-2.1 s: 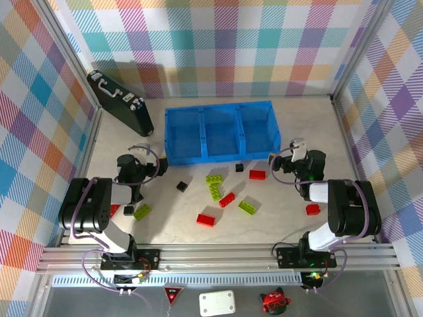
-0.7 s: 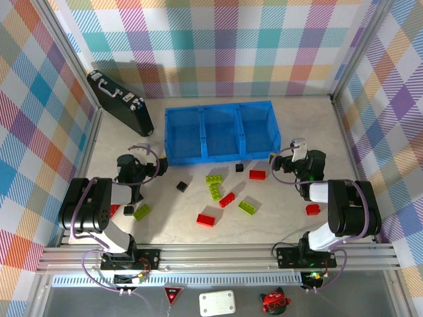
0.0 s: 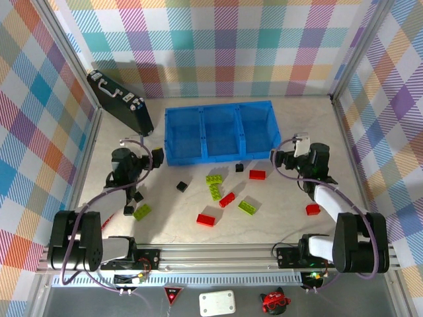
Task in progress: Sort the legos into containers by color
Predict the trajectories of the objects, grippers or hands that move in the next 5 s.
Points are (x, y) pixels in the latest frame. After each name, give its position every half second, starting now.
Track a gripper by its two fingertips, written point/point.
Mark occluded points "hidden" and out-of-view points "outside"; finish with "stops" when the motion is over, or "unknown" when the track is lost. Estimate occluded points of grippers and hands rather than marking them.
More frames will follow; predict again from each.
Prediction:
small black lego brick: (137, 197) (137, 197) (137, 197) (137, 197) (137, 197) (137, 197) (138, 196) (138, 194) (137, 173) hidden (183, 145)
robot's left gripper: (137, 148)/(159, 148) (128, 154)/(150, 147) (130, 177)/(149, 168) (129, 194)/(145, 184) (132, 199)/(142, 192) (133, 199)/(142, 193) (134, 198)/(141, 193) (134, 197)/(141, 193) (134, 173)/(141, 169) (161, 146)/(169, 144) (180, 144)/(187, 143)
robot's right gripper: (273, 151)/(294, 147) (273, 157)/(290, 160) (270, 165)/(285, 170) stops

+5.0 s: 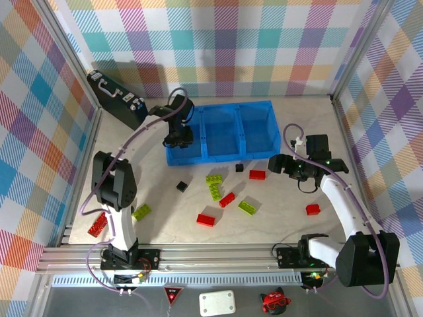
small black lego brick: (183, 145) (187, 153) stops
robot's left gripper: (179, 144)/(187, 143) (185, 157)/(192, 156) (185, 152)/(194, 152) (183, 146)/(192, 146) (164, 162)/(175, 161) (139, 190)/(149, 186) (128, 206)/(136, 199) (123, 211)/(132, 202) (125, 214)/(133, 205) stops

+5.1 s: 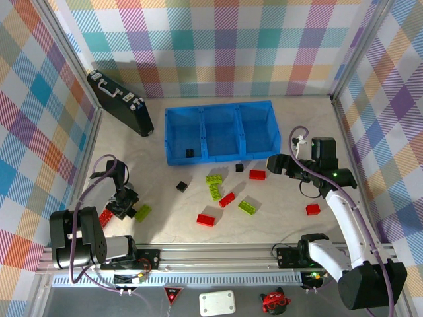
small black lego brick: (131, 213) (131, 211) (131, 211) (131, 202) (131, 194) (137, 183) (153, 169) (169, 155) (178, 148) (176, 148) (174, 149)
robot's left gripper: (124, 215)/(132, 206) (124, 209)/(130, 202) (125, 211)/(134, 200) (128, 214)/(135, 207) (128, 209)/(134, 202) (132, 178)/(138, 171) (163, 146)/(170, 141) (174, 141)/(182, 139) (175, 148)/(185, 145) (175, 145)/(187, 142) (168, 139)/(181, 136)

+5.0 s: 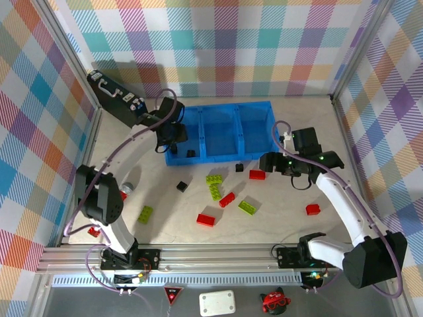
red lego brick: (257, 175) (257, 175) (257, 175) (257, 175) (257, 175) (256, 169) (256, 159) (256, 150) (256, 146) stops
robot's left gripper: (168, 139)/(181, 136) (139, 148)/(155, 145) (135, 149)/(152, 145) (132, 151)/(149, 148) (131, 149)/(148, 145) stops
robot's right gripper: (262, 164)/(279, 167) (251, 171)/(270, 172) (250, 174)/(269, 176) (247, 173)/(266, 175) (249, 172)/(264, 174) (249, 173)/(264, 174) (252, 167)/(266, 168) (249, 147)/(263, 147) (253, 142)/(267, 143) (249, 141)/(262, 141) (256, 147)/(270, 148)

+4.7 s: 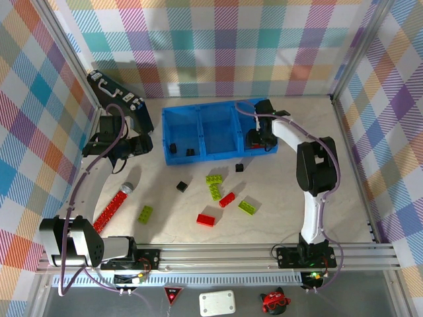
robot's left gripper: (130, 147)/(147, 143) (131, 148)/(148, 143) (135, 151)/(151, 147) (137, 153)/(153, 149) (144, 155)/(158, 151) (164, 163)/(178, 161) (175, 180)/(189, 181) (177, 187)/(190, 190) (180, 187)/(189, 189) (180, 184)/(187, 186) (179, 182)/(186, 184)
robot's right gripper: (252, 144)/(265, 144) (255, 147)/(269, 148) (250, 139)/(265, 141) (251, 133)/(268, 134) (255, 135)/(273, 137) (256, 147)/(274, 149) stops

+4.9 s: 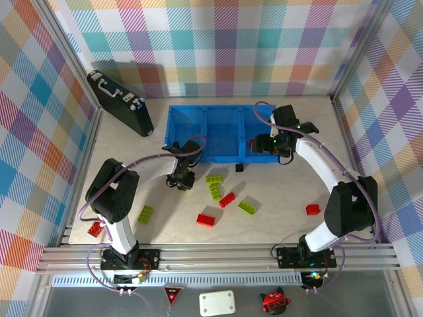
small black lego brick: (182, 186) hidden hidden hidden hidden (186, 143) stops
robot's left gripper: (180, 184)/(186, 186) (180, 171)/(186, 172) (181, 148)/(187, 148) (182, 140)/(188, 141) (182, 140)/(187, 140) (182, 142)/(187, 142) (181, 141)/(190, 140) (178, 136)/(187, 135) (163, 142)/(173, 142) (144, 149)/(154, 149) (140, 151)/(150, 150)
robot's right gripper: (256, 149)/(273, 151) (256, 150)/(273, 153) (258, 152)/(275, 154) (259, 157)/(277, 159) (259, 157)/(277, 159) (260, 157)/(278, 159) (258, 158)/(276, 160) (251, 161)/(269, 162) (236, 171)/(254, 170) (219, 175)/(237, 174) (203, 176)/(222, 174)

